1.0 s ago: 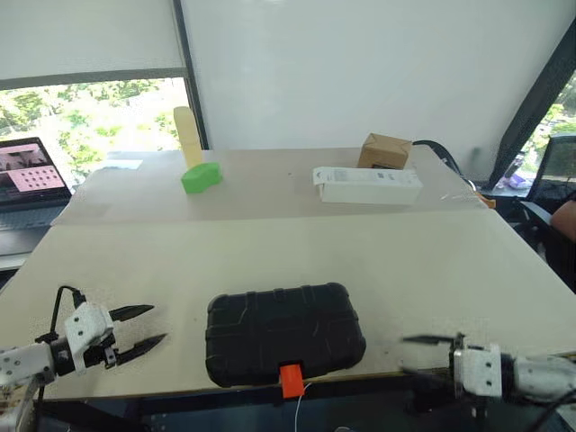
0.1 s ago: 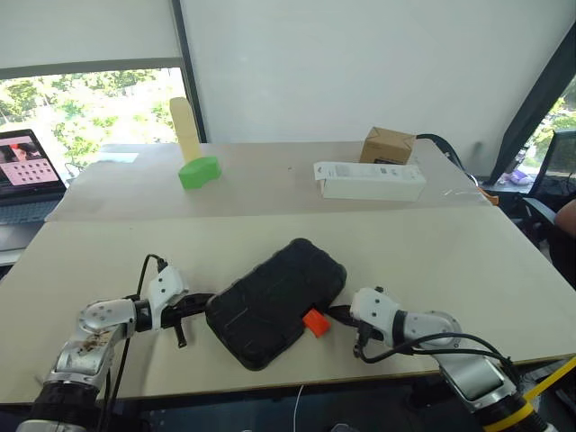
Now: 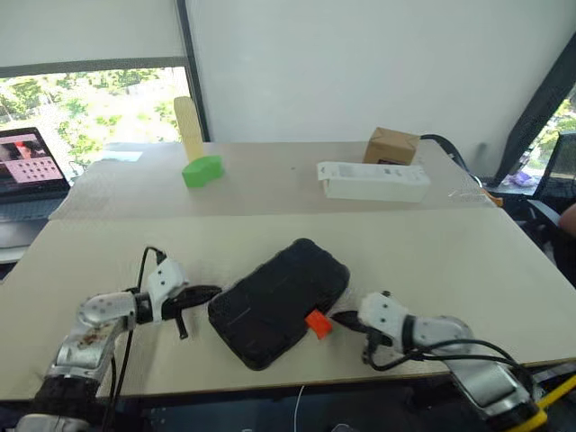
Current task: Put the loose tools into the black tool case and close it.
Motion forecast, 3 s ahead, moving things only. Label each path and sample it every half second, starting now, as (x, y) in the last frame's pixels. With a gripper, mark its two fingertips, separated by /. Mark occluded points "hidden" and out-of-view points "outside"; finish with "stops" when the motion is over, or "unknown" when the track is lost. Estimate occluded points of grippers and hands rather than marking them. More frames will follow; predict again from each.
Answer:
left gripper: (222, 289)/(220, 292) (242, 284)/(240, 287) (261, 279)/(260, 282) (275, 274)/(274, 277) (273, 275)/(272, 278) (272, 276)/(270, 279) (251, 271)/(258, 282)
right gripper: (330, 315)/(329, 318) (324, 315)/(324, 318) (319, 316)/(318, 319) (312, 316)/(311, 320) (312, 315)/(311, 319) (311, 314)/(310, 318) (335, 310)/(331, 323)

